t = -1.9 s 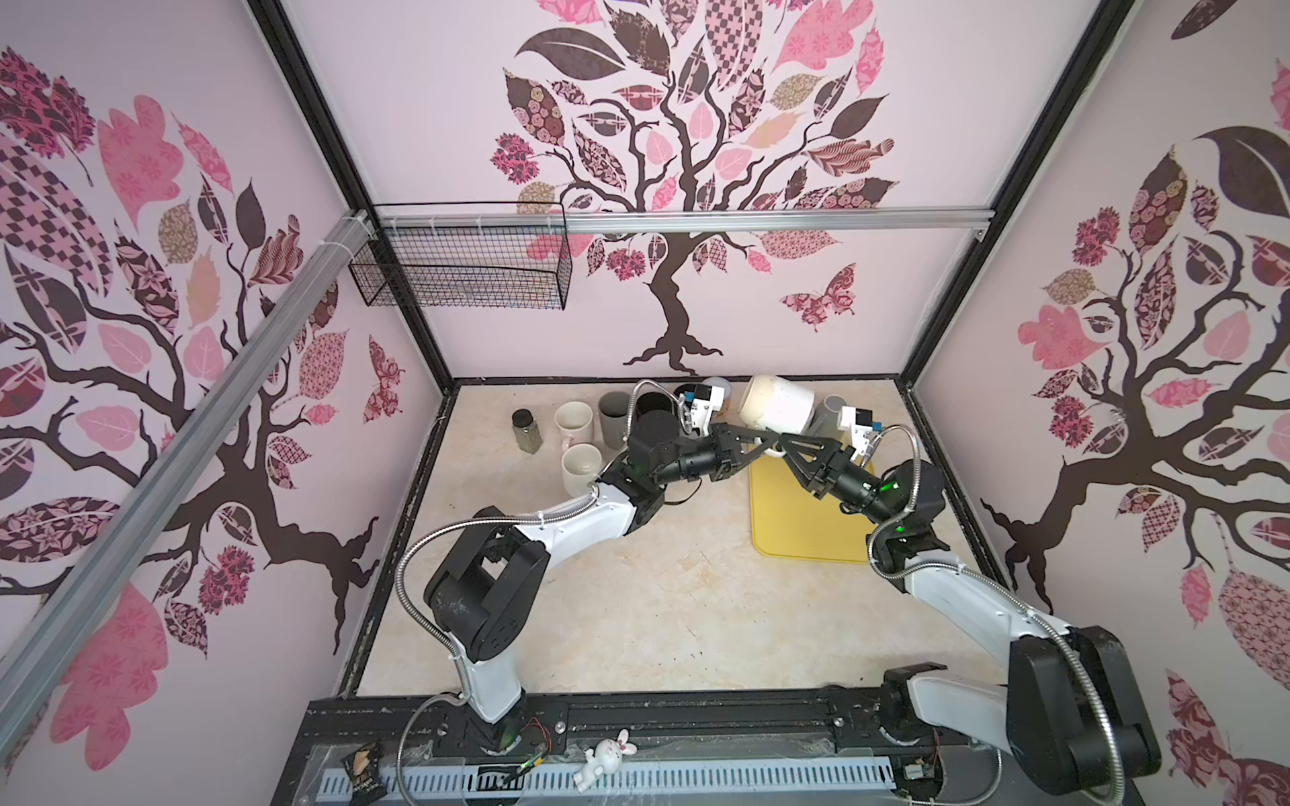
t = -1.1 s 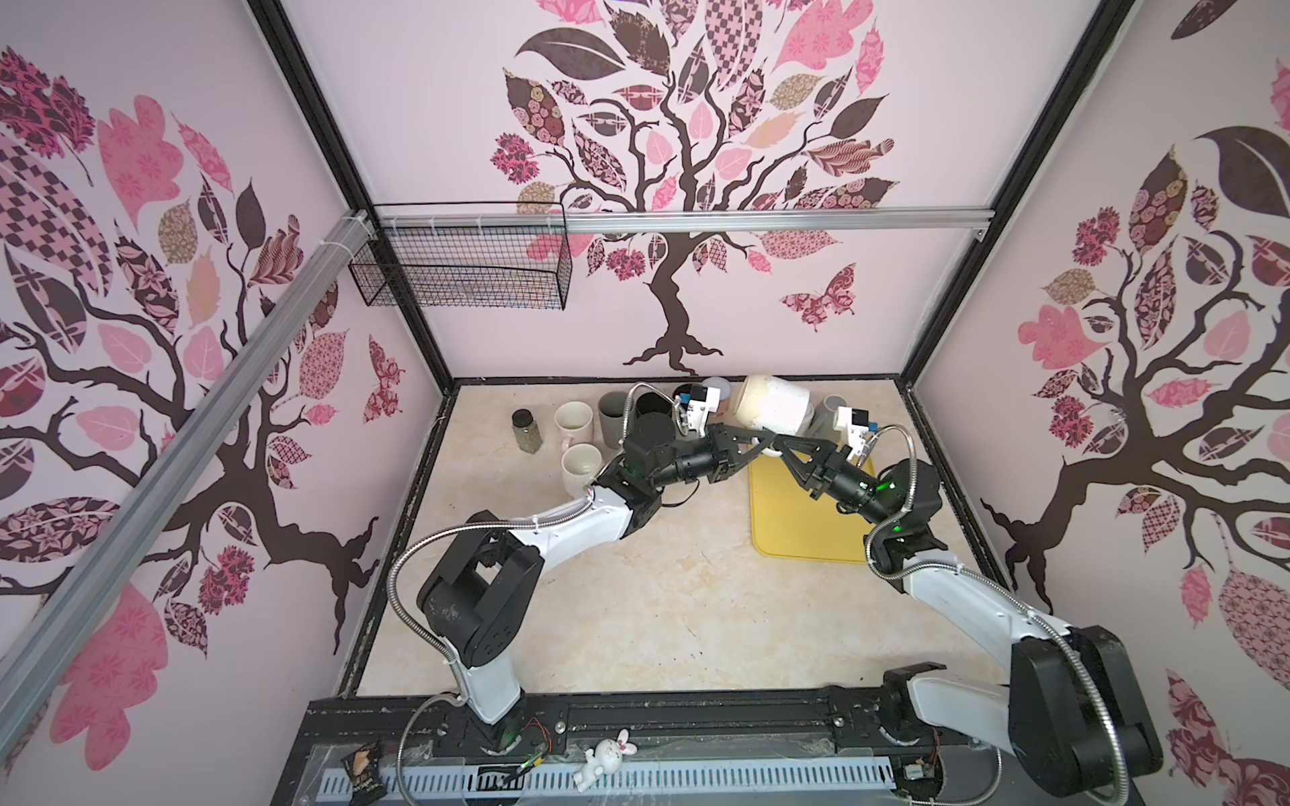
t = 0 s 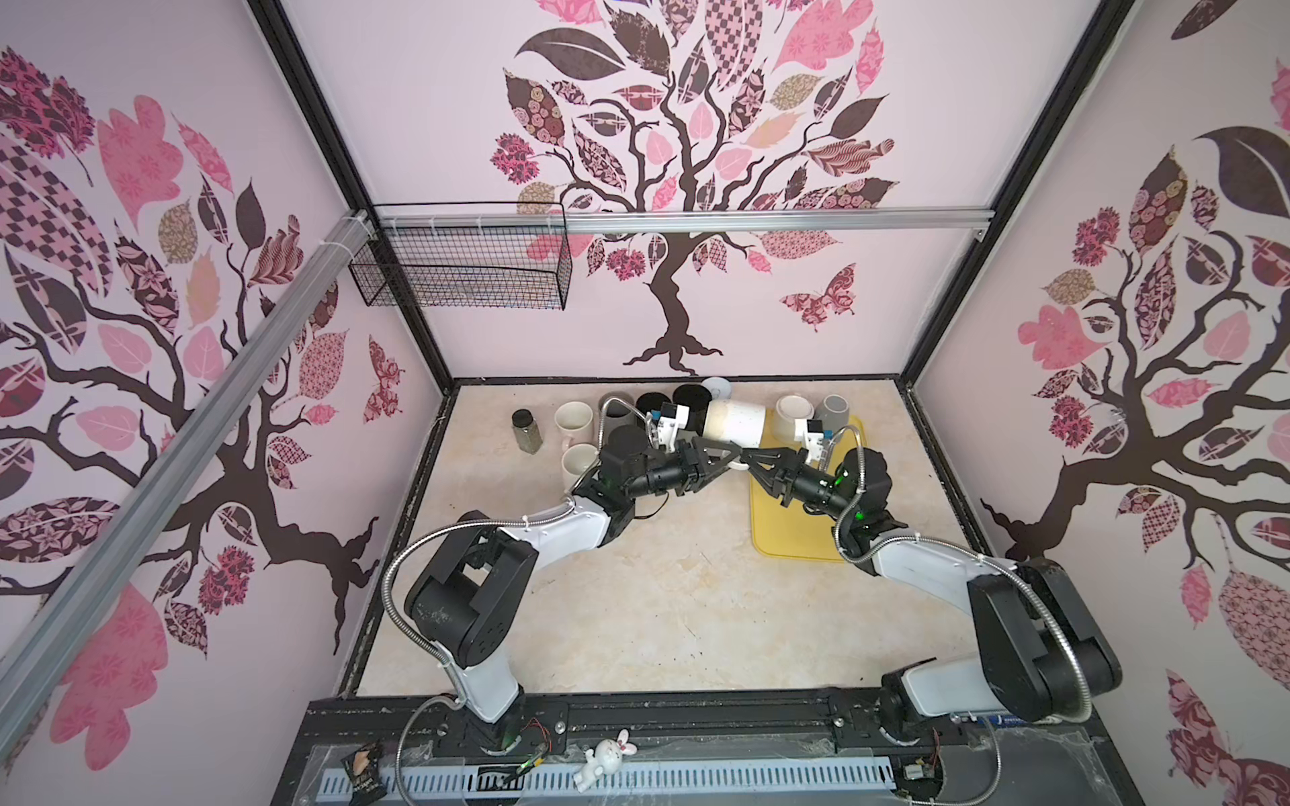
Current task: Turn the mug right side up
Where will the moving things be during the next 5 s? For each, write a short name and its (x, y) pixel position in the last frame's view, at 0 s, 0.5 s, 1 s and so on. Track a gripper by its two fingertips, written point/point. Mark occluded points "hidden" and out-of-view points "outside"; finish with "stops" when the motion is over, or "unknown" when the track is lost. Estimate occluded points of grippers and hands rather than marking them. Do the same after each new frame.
cream and white mug: (736, 423) (718, 465) (690, 465) (662, 464) (641, 462) (632, 463) (631, 465) (631, 465) (631, 465) hidden hidden
left gripper: (738, 447)/(732, 463) (687, 463)/(681, 476) (642, 476)/(636, 489) (596, 488)/(591, 503) (570, 498)/(566, 514) (570, 501)/(566, 518) (572, 502)/(568, 518) (589, 504)/(584, 525) (638, 494)/(630, 519) (718, 467)/(707, 496) (730, 465)/(718, 496)
right gripper: (740, 451)/(746, 463) (726, 482)/(732, 494) (696, 477)/(701, 492) (667, 472)/(670, 491) (644, 468)/(646, 487) (634, 469)/(636, 487) (626, 471)/(628, 491) (676, 436)/(678, 458) (747, 403)/(747, 422) (828, 381)/(824, 395) (822, 393)/(816, 409)

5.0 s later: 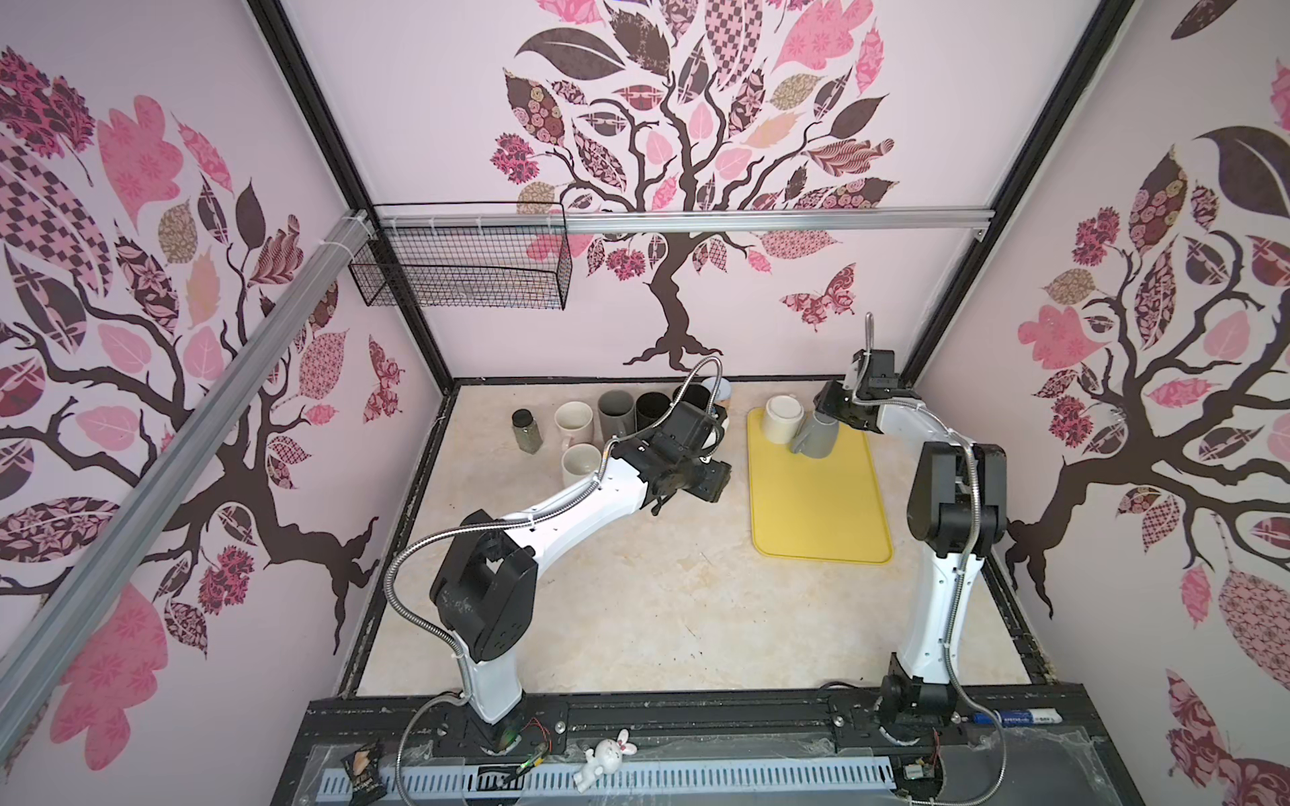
grey mug: (814, 433) (806, 474) (780, 495) (780, 494) (778, 494) (772, 472) (772, 467) (772, 442) (771, 431) stops
left gripper: (730, 465)/(718, 496) (744, 478)/(730, 506) (767, 504)/(757, 523) (774, 498)/(765, 518) (776, 490)/(768, 510) (780, 486)/(770, 506) (784, 490)/(772, 510) (787, 463)/(785, 478) (793, 452)/(791, 465) stops
right gripper: (822, 393)/(816, 409) (810, 429)/(806, 445) (788, 446)/(784, 463) (794, 443)/(794, 460) (802, 472)/(808, 492) (800, 480)/(810, 502) (808, 496)/(818, 520) (794, 500)/(806, 531) (778, 496)/(792, 532) (774, 479)/(785, 513) (772, 468)/(779, 488)

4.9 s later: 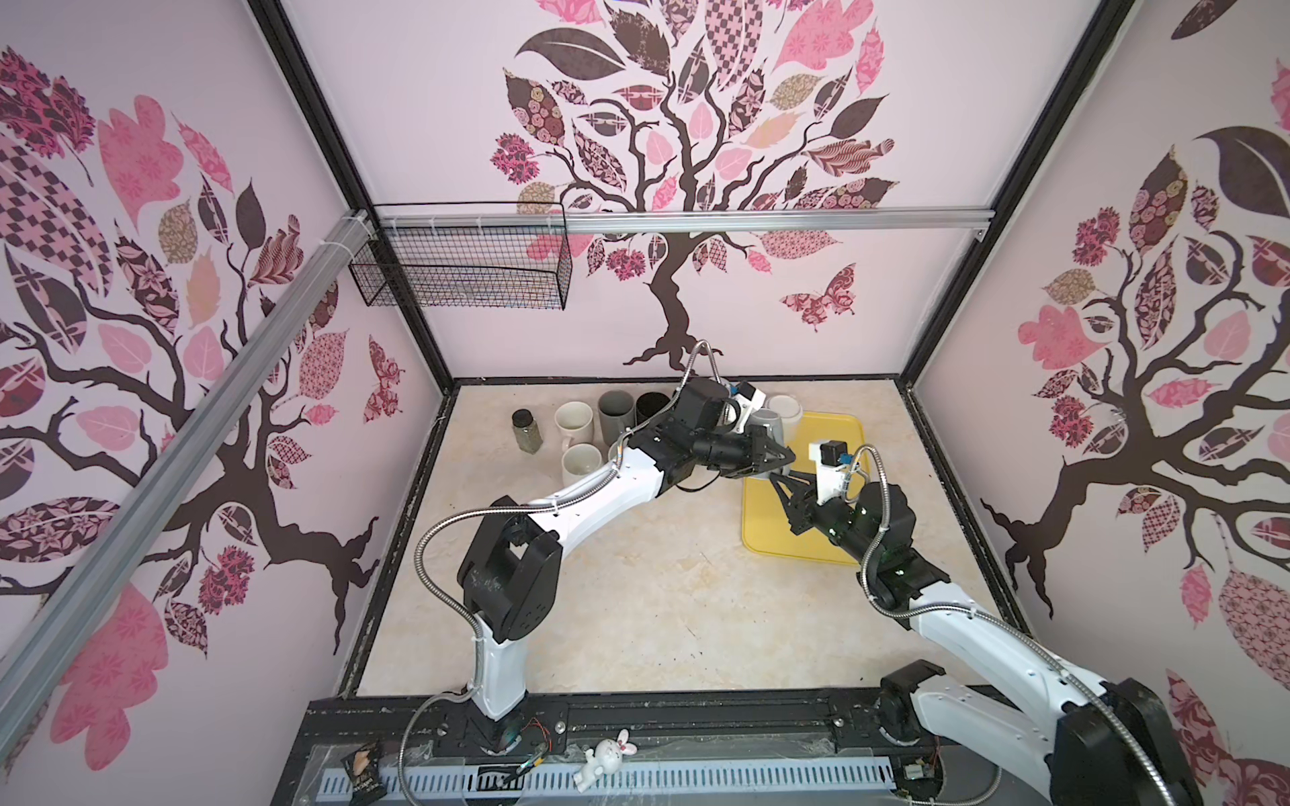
grey mug: (764, 433) (756, 435) (744, 457) (732, 478) (728, 500) (720, 513) (714, 521) (712, 524) (713, 526) (718, 526) (726, 520)
left gripper: (794, 451)/(792, 463) (792, 447)/(788, 459) (746, 441)/(742, 456) (700, 436)/(696, 452) (711, 463)/(718, 498) (719, 467)/(727, 502) (724, 476)/(732, 507) (728, 482)/(734, 510) (730, 491)/(734, 511) stops
right gripper: (772, 469)/(780, 492) (772, 461)/(776, 476) (765, 469)/(767, 481) (758, 477)/(758, 487) (754, 494)/(750, 505) (746, 503)/(742, 513) (742, 507)/(738, 517) (740, 508)/(736, 518) (740, 506)/(736, 517) (742, 500)/(740, 510) (756, 472)/(778, 502)

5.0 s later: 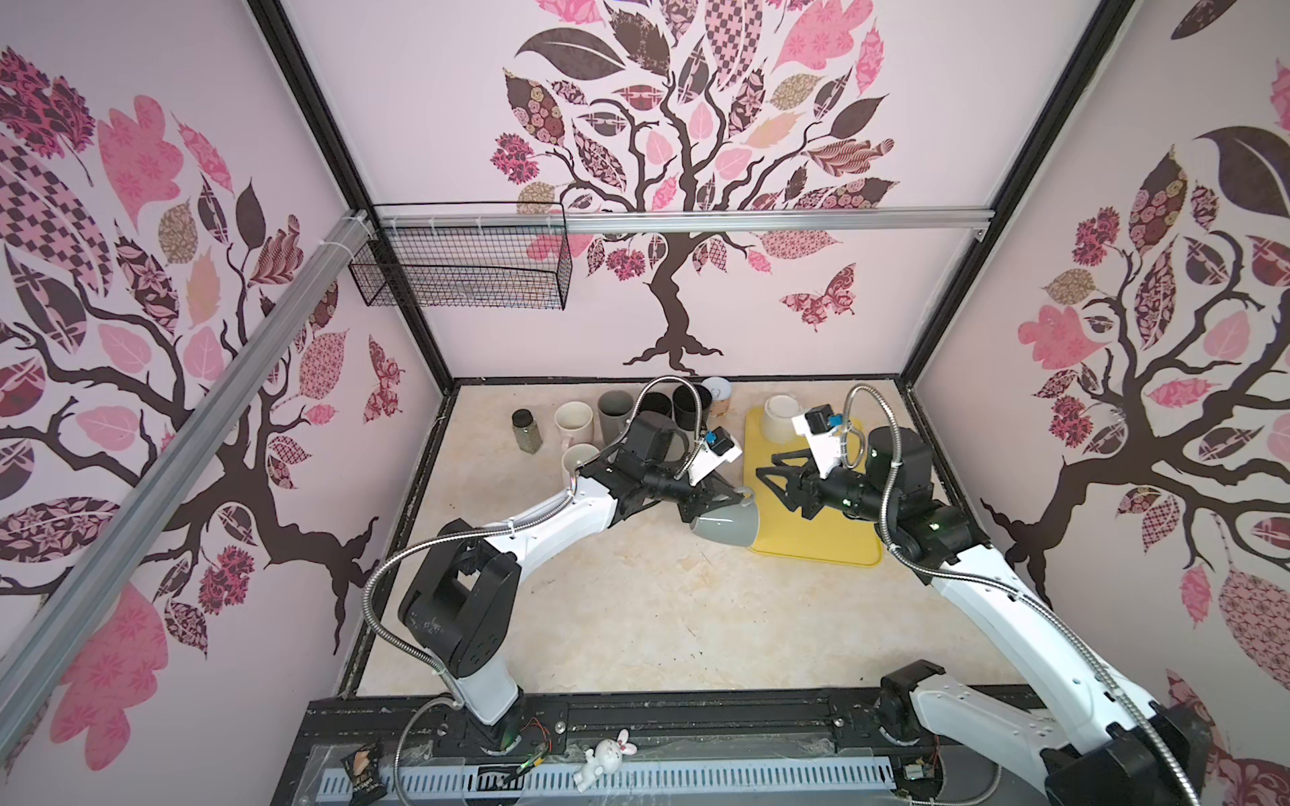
grey mug: (726, 520) (747, 493) (750, 483) (748, 478) (743, 469) (737, 466) (742, 462) (721, 463) (693, 469) (683, 469) (673, 459)
left gripper: (740, 494)/(728, 506) (748, 490)/(734, 507) (753, 490)/(741, 506) (755, 486)/(747, 501) (754, 482)/(746, 496) (751, 482)/(741, 494) (748, 482)/(738, 495) (695, 472)/(710, 481) (651, 461)/(655, 472) stops
right gripper: (756, 472)/(778, 502) (779, 455)/(800, 487) (781, 459)/(796, 492) (772, 465)/(788, 494) (767, 470)/(778, 487) (763, 470)/(771, 482) (765, 465)/(772, 477) (735, 463)/(741, 474) (701, 474)/(707, 486) (687, 478)/(697, 494) (675, 472)/(685, 488)

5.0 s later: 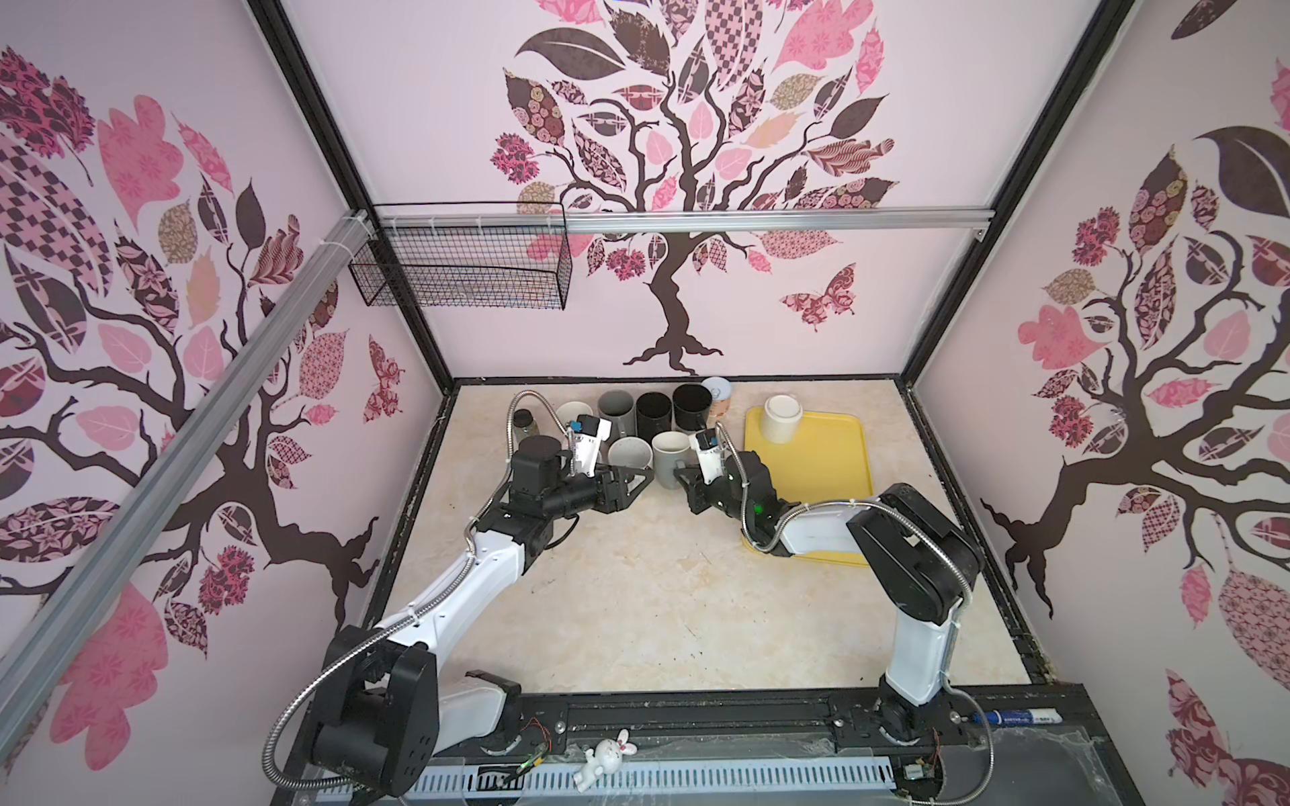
white mug: (782, 417) (782, 417) (782, 417) hidden (782, 417) (780, 423) (785, 461) (791, 494) (792, 508) (782, 503) (772, 495)
left gripper: (645, 469)/(651, 478) (645, 469)/(651, 480) (645, 472)/(651, 480) (661, 461)/(665, 472) (687, 441)/(693, 457) (687, 439)/(691, 455) (707, 453)/(712, 467) (755, 501)/(763, 516) (789, 522)/(795, 540) (781, 507)/(784, 527) (760, 491)/(761, 513)
right gripper: (675, 472)/(685, 488) (665, 480)/(679, 498) (669, 480)/(683, 498) (736, 409)/(744, 427) (764, 381)/(766, 397) (770, 385)/(772, 401) (778, 424)/(781, 439) (783, 459)/(789, 472) (800, 484)/(809, 497) (797, 506)/(809, 520) (785, 517)/(799, 530)

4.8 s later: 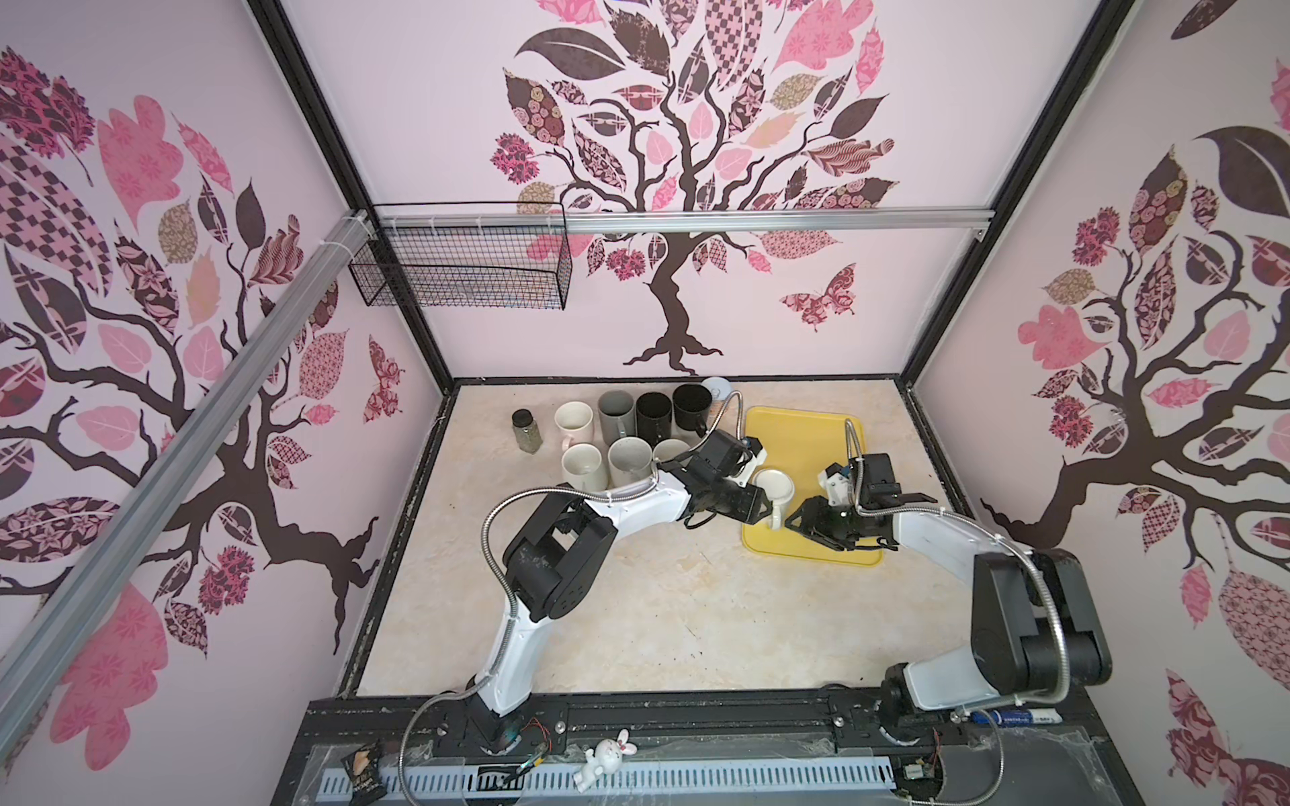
white mug: (772, 496) (773, 494) (775, 492) (776, 490) (778, 457) (751, 428) (731, 416) (726, 423) (726, 425) stops
left gripper: (766, 490)/(768, 512) (752, 492)/(750, 514) (738, 495)/(733, 517) (724, 498)/(716, 520) (704, 480)/(696, 506) (688, 466)/(682, 488) (715, 458)/(709, 475) (724, 453)/(716, 469) (724, 449)/(716, 467) (720, 456)/(712, 474) (716, 459)/(710, 477)
right gripper: (788, 520)/(802, 532) (781, 512)/(794, 527) (775, 504)/(785, 521) (768, 496)/(776, 516) (779, 476)/(784, 494) (748, 453)/(757, 467) (731, 443)/(739, 457) (730, 449)/(736, 463) (730, 451)/(736, 467) stops

